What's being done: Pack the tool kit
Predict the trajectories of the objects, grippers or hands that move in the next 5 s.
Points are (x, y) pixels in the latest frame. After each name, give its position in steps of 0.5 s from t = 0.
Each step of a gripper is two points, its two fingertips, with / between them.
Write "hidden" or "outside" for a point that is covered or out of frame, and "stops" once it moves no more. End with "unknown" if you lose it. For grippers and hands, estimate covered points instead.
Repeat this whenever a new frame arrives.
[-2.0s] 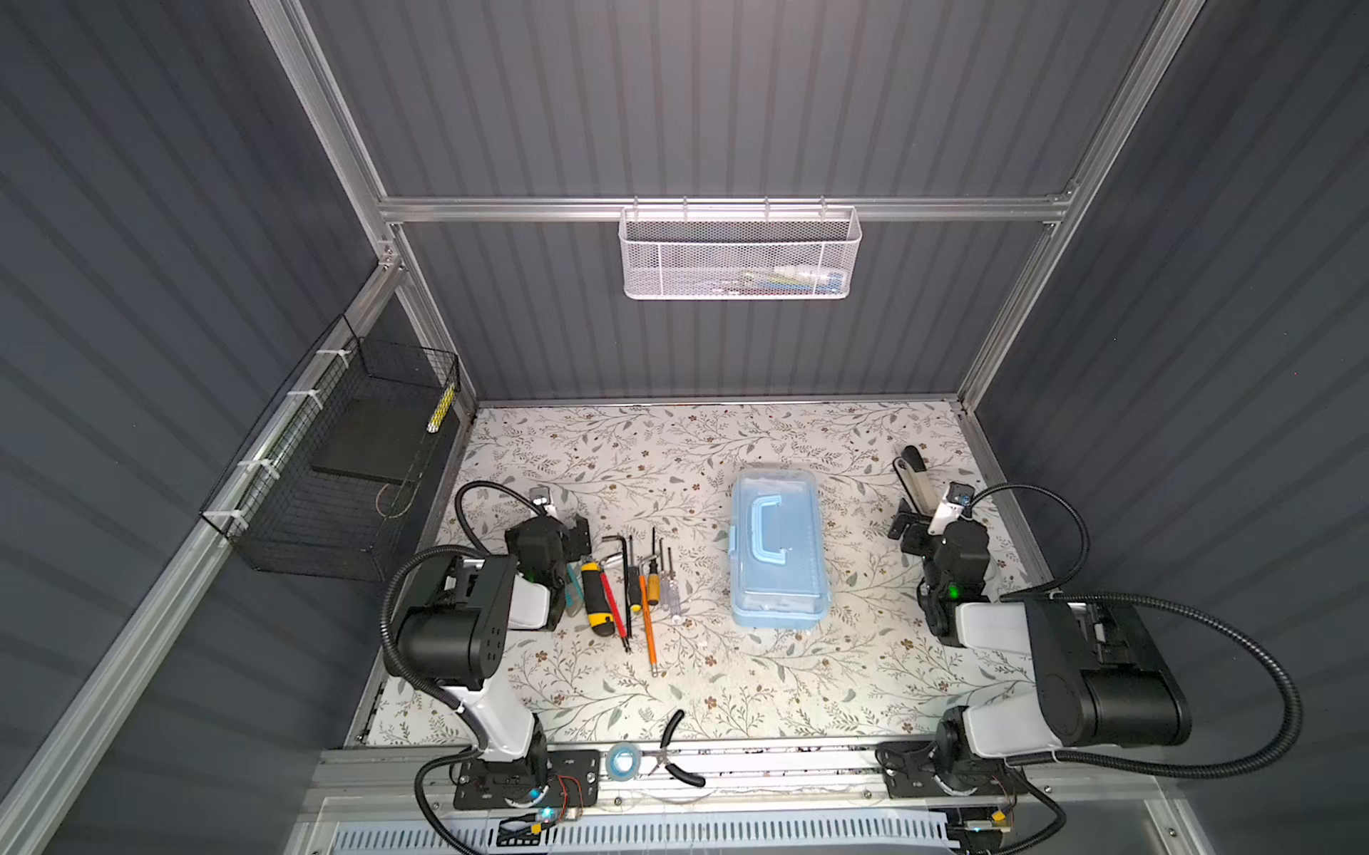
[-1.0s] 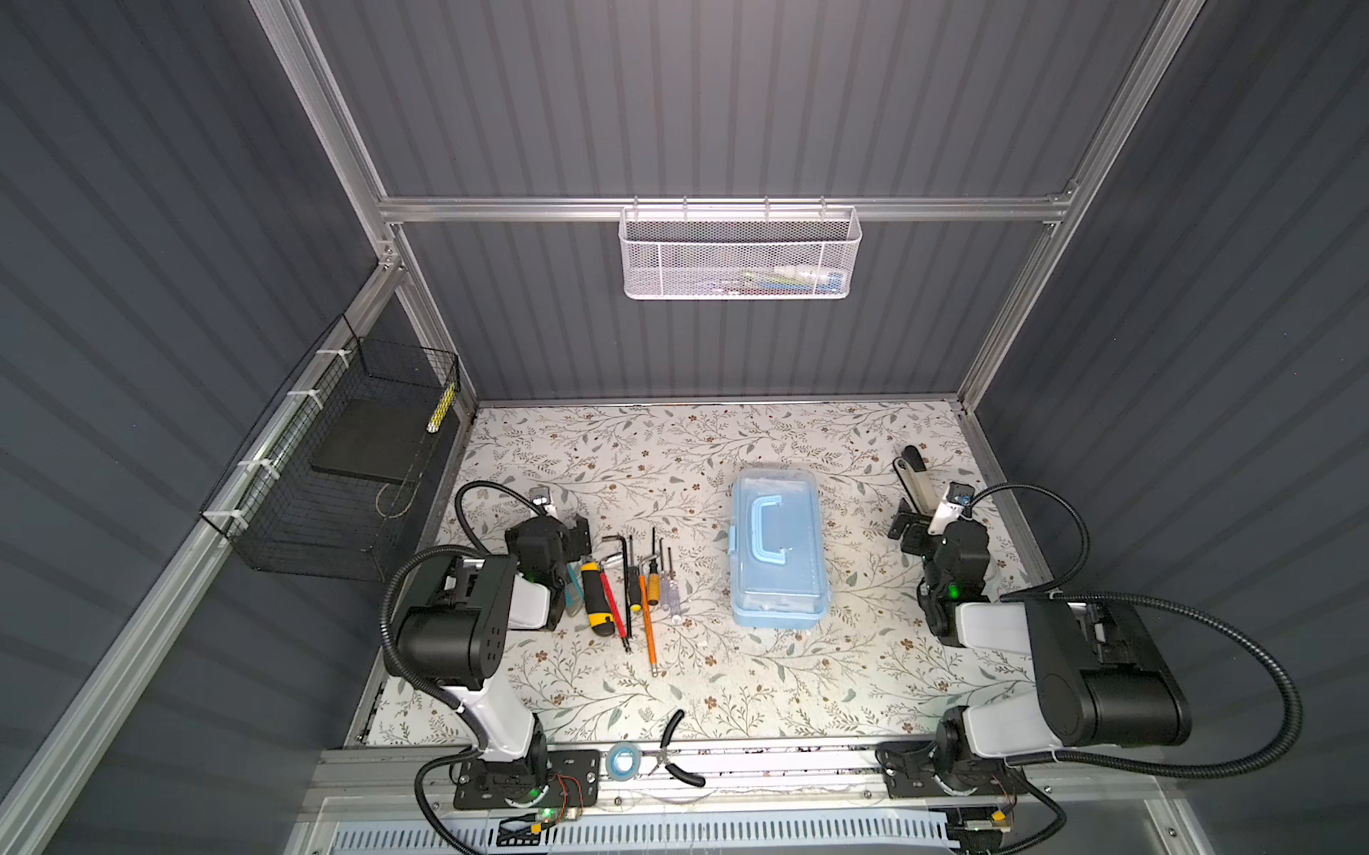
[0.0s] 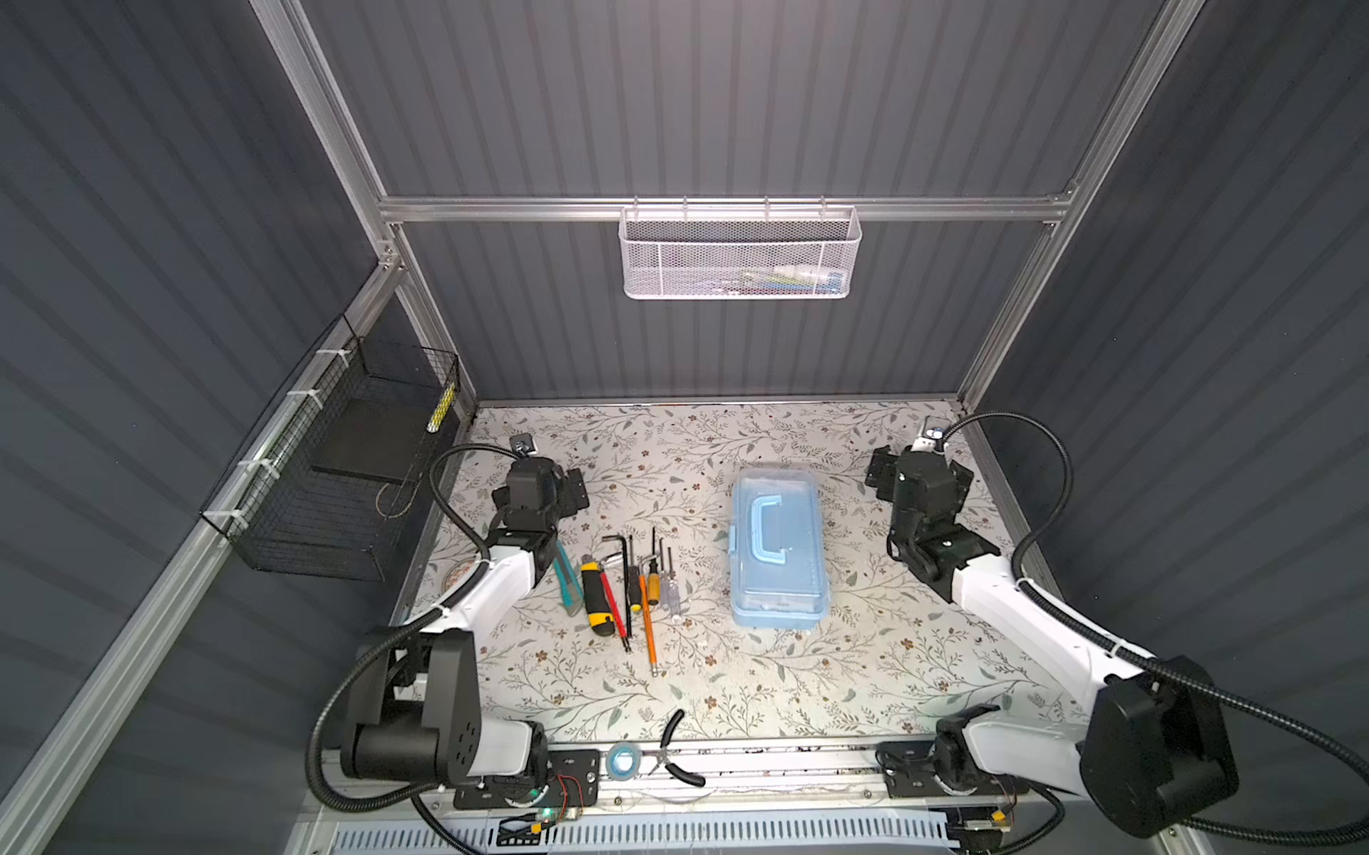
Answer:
robot's left gripper: (520, 488)/(572, 475) (635, 502)/(676, 494) (674, 543)/(710, 536) (691, 549)/(723, 543) (702, 555)/(733, 549) (701, 553)/(732, 547) (701, 548)/(733, 544) (702, 520)/(728, 511) (717, 530)/(733, 517) (732, 529)/(744, 515) (739, 522)/(747, 508)
robot's right gripper: (891, 444)/(951, 458) (813, 473)/(853, 478) (773, 514)/(794, 521) (758, 522)/(778, 530) (739, 519)/(758, 528) (735, 512)/(747, 521) (747, 515)/(748, 516) (762, 513)/(763, 516) (779, 511)/(779, 514) stops

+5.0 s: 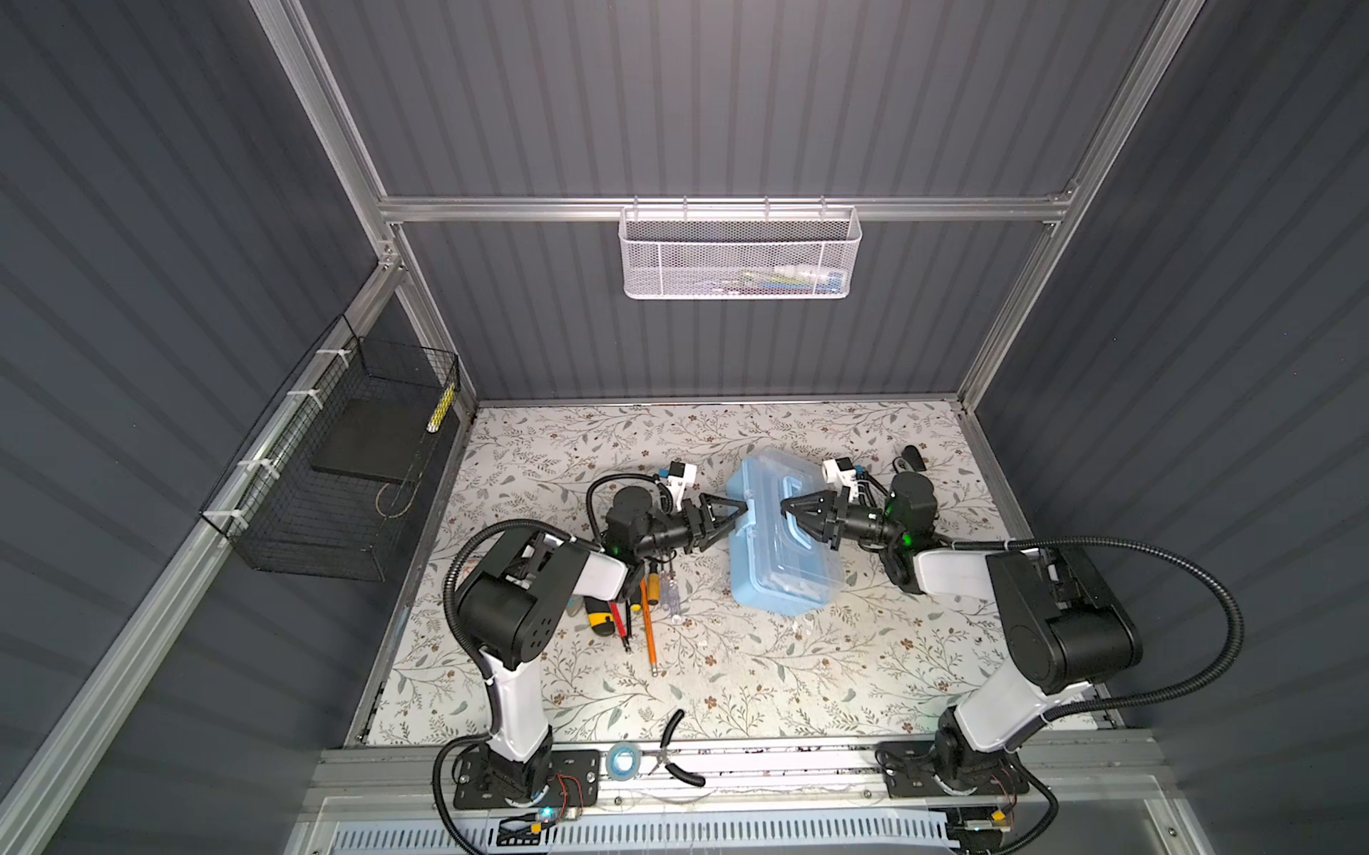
robot's left gripper: (739, 522)/(747, 508) (743, 519)/(749, 502) (742, 518)/(746, 498) (737, 523)/(745, 502) (741, 526)/(750, 507) (740, 509)/(756, 501) (703, 497)/(728, 488) (719, 502)/(745, 494) (726, 508)/(752, 499) (735, 509)/(760, 499) (745, 499)/(770, 489)

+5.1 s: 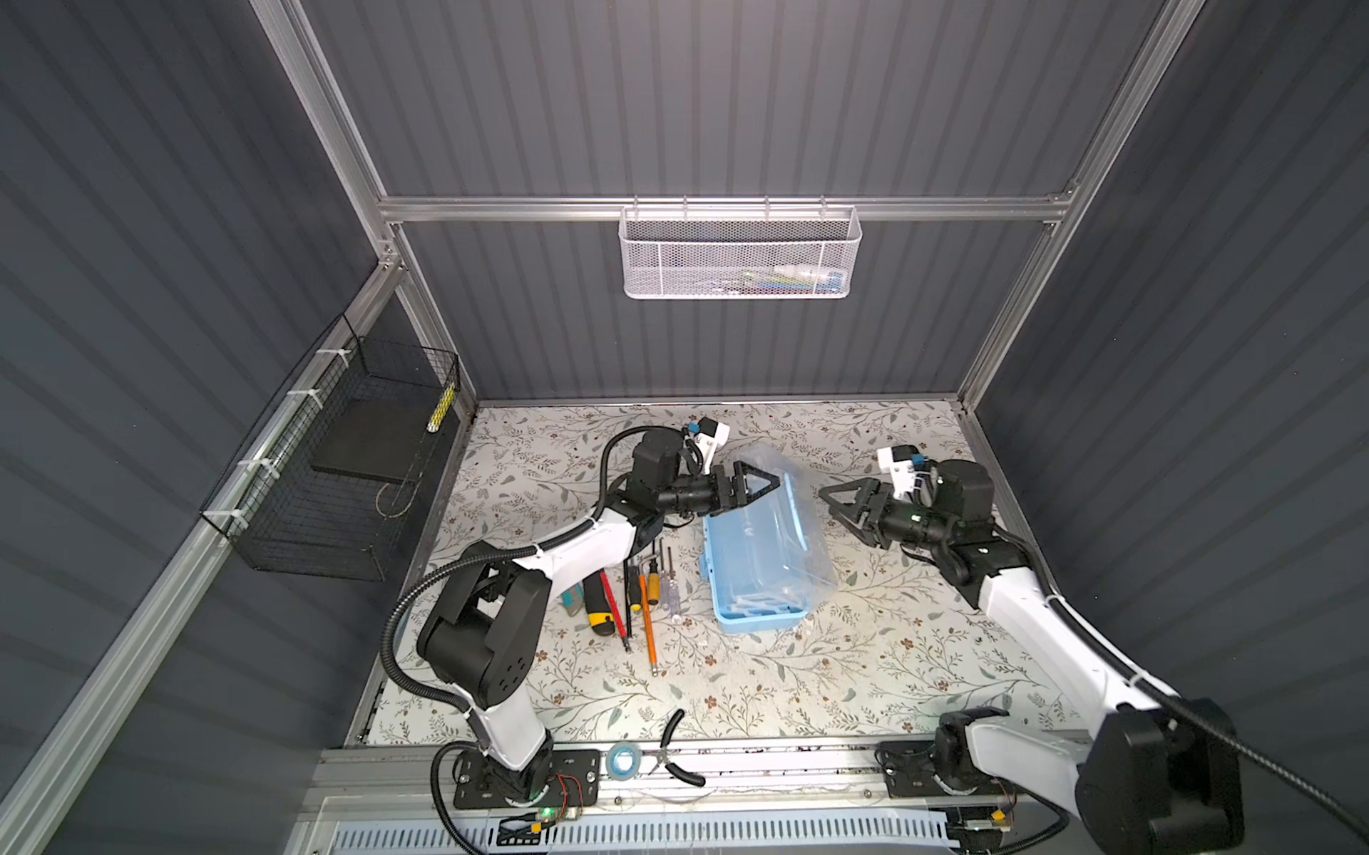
blue toolbox with clear lid: (768, 539) (768, 543) (772, 547) (795, 549) stops
robot's left gripper: (754, 492)/(779, 483) (795, 491)/(822, 483) (801, 483)/(830, 475) (814, 471)/(844, 464) (789, 472)/(827, 470) (656, 484)/(711, 483) (570, 568)/(611, 552) (552, 578)/(582, 561) stops
robot's right gripper: (820, 495)/(829, 508) (868, 498)/(886, 510) (871, 495)/(890, 508) (874, 496)/(894, 508) (872, 493)/(892, 504) (813, 504)/(837, 508) (787, 517)/(811, 519) (780, 514)/(803, 516) stops

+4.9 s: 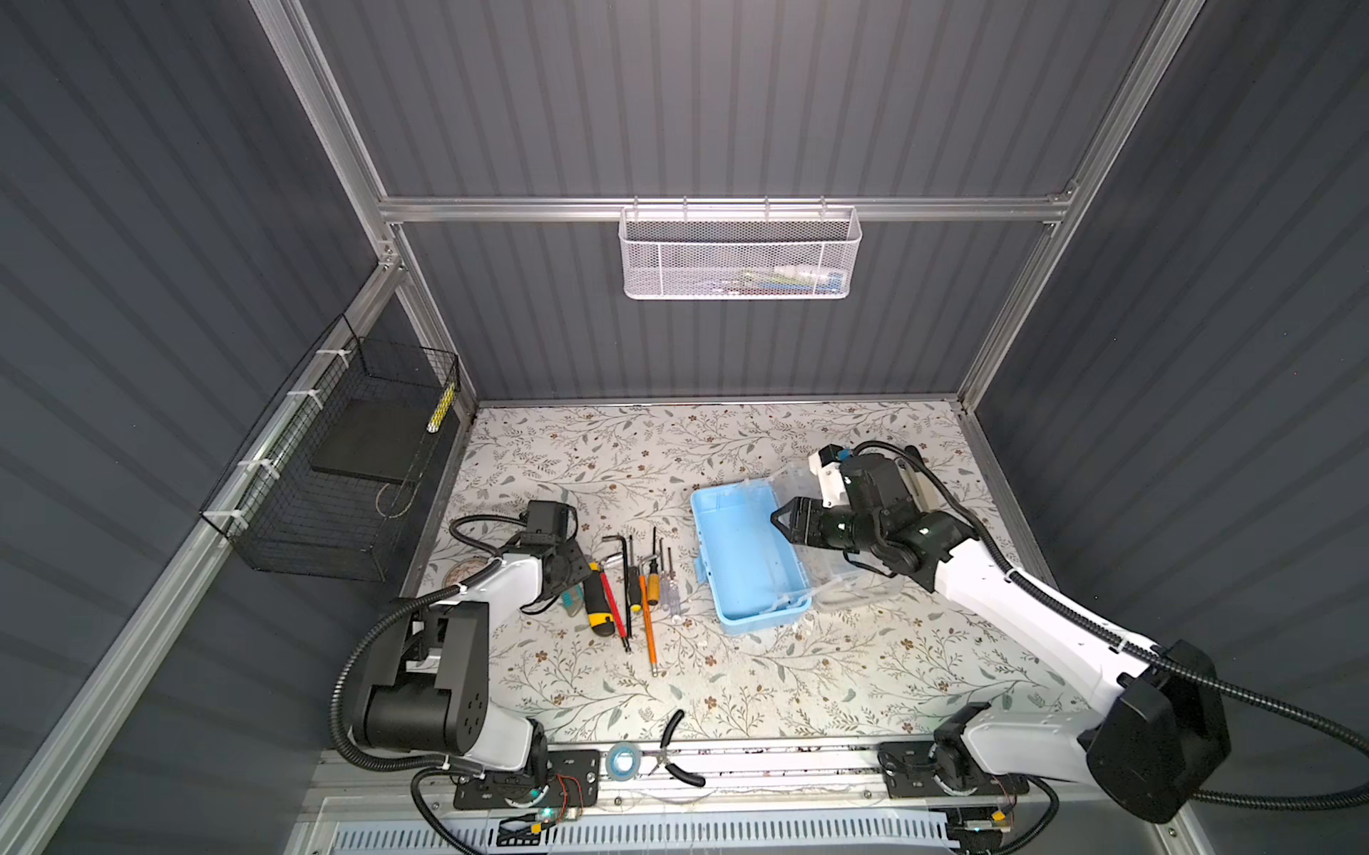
teal utility knife: (565, 577) (567, 577) (569, 575) (567, 561) (630, 531) (738, 504) (789, 522) stops
robot's left gripper: (557, 579)/(577, 567) (560, 577)/(576, 569) (563, 574)/(576, 567) (561, 575)/(574, 569) (616, 521)/(630, 516) (732, 501)/(745, 496) (780, 516)/(792, 511) (785, 527)/(797, 520) (785, 523)/(807, 510) (705, 497)/(741, 490) (594, 591)/(630, 579)
robot's right gripper: (772, 516)/(795, 518) (771, 516)/(793, 518) (773, 513)/(796, 516) (775, 509)/(798, 512) (782, 503)/(804, 508) (819, 487)/(841, 494) (829, 499)/(851, 507) (834, 503)/(856, 511) (833, 504)/(855, 512) (815, 505)/(837, 508) (777, 525)/(799, 527)

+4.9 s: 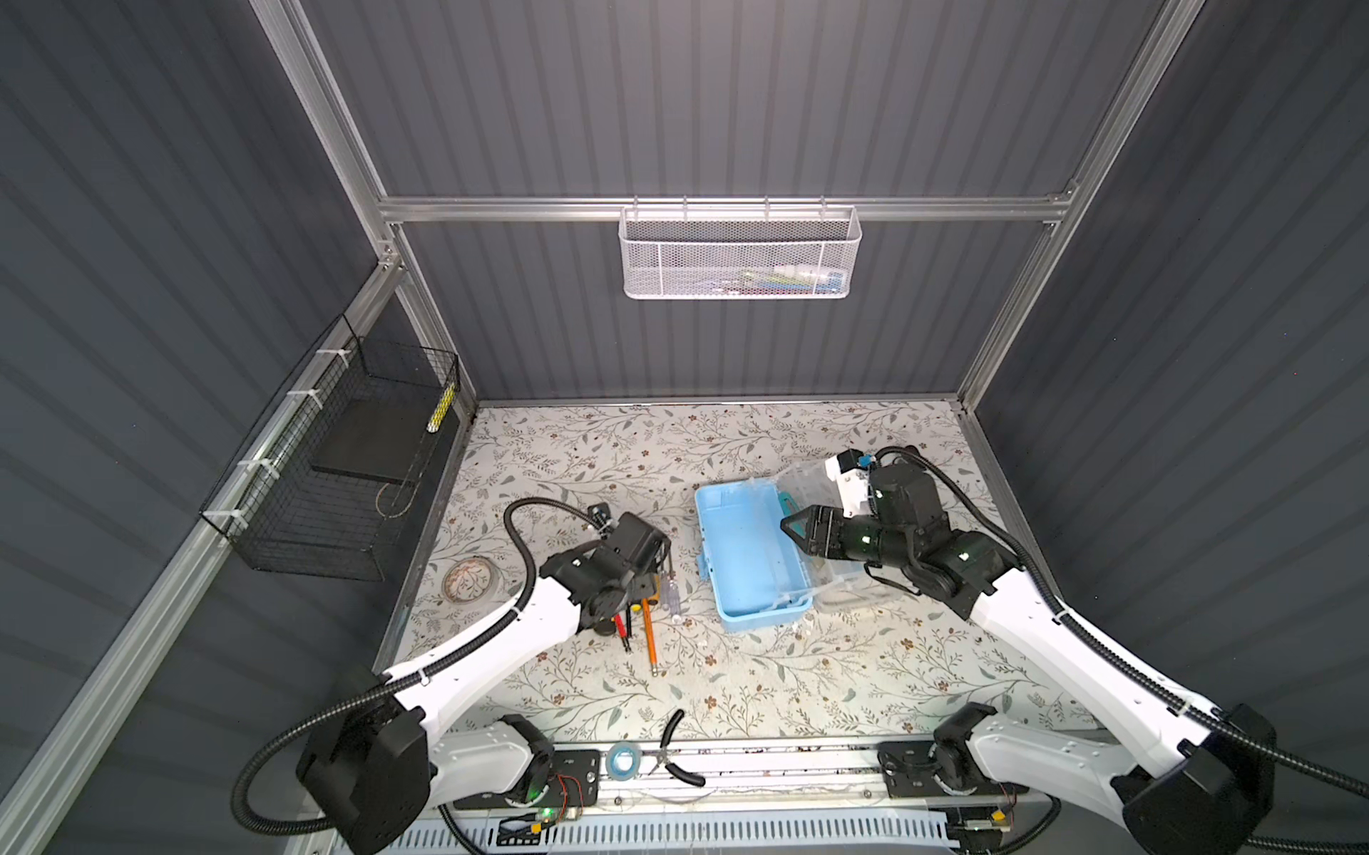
black and yellow utility knife: (597, 596) (597, 596) (597, 596) (598, 596) (598, 596) (600, 592) (607, 571) (684, 528) (781, 511) (789, 527) (789, 531)
robot's left gripper: (603, 580)/(639, 571) (574, 605)/(605, 591) (579, 604)/(604, 591) (581, 604)/(602, 593) (583, 603)/(604, 593) (583, 602)/(600, 594) (581, 599)/(599, 591) (673, 529)/(690, 522) (770, 509)/(787, 504) (782, 525)/(800, 521) (772, 531)/(797, 525)
robot's right gripper: (782, 524)/(804, 525) (770, 527)/(791, 529) (768, 527)/(789, 529) (766, 526)/(787, 528) (764, 526)/(785, 529) (762, 527)/(783, 530) (762, 526)/(782, 528) (807, 499)/(826, 505) (829, 503)/(848, 510) (834, 514)/(853, 521) (835, 518)/(855, 525)

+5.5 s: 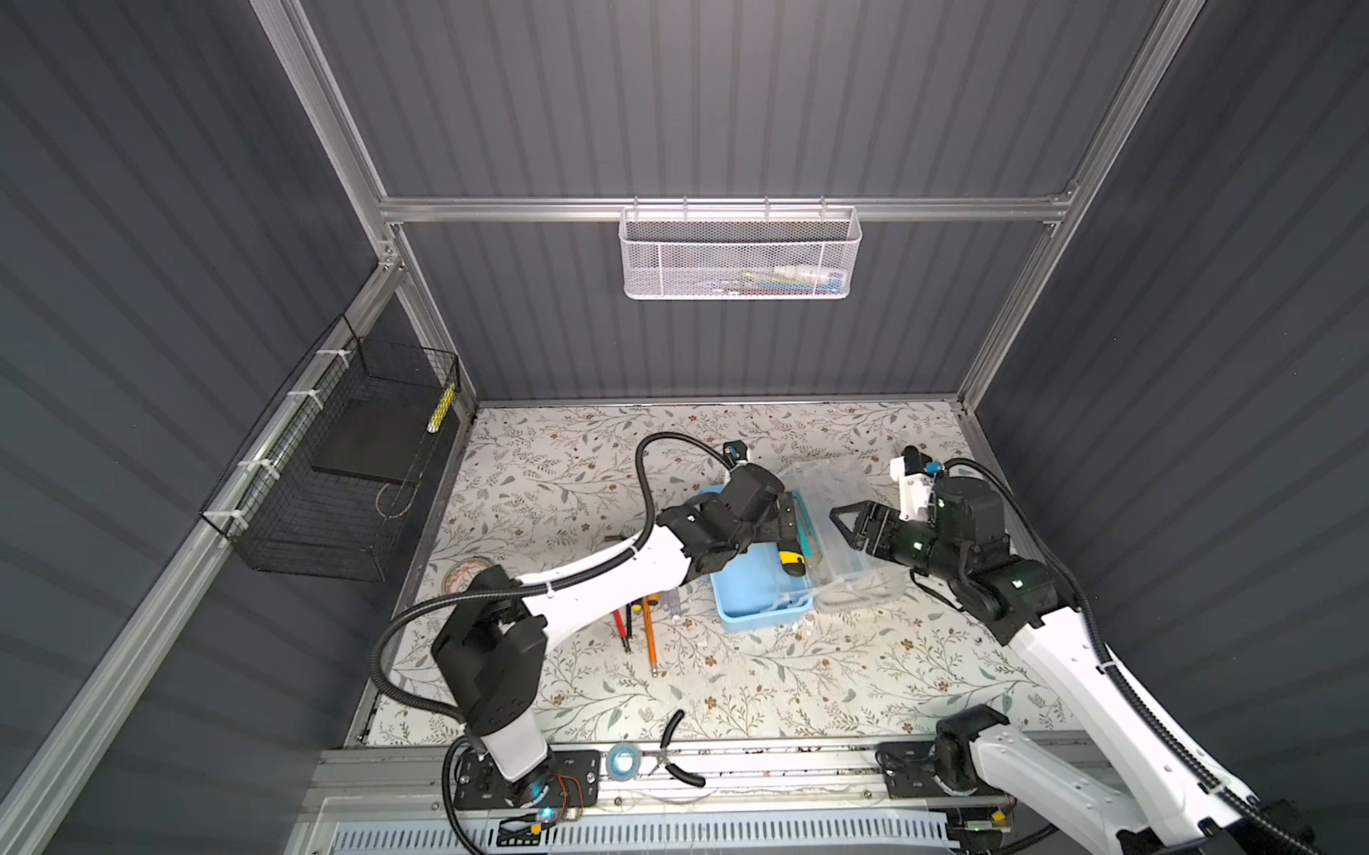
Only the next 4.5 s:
red-handled hex key: (612, 605) (612, 605) (612, 605) (612, 605) (612, 605) (612, 605) (613, 609) (640, 595) (704, 555) (728, 557)
robot's left gripper: (734, 509)/(789, 505) (664, 514)/(722, 517) (584, 586)/(634, 574) (587, 590)/(619, 580) (593, 599)/(614, 592) (596, 597)/(614, 592) (607, 591)/(614, 589) (603, 589)/(607, 588) (695, 525)/(699, 524) (729, 536)/(733, 535)
robot's right gripper: (832, 513)/(858, 520) (794, 521)/(823, 520) (737, 577)/(764, 570) (734, 579)/(755, 575) (737, 582)/(759, 579) (730, 578)/(752, 575) (729, 581)/(751, 577) (732, 580)/(754, 577) (777, 543)/(798, 544) (805, 554)/(827, 556)

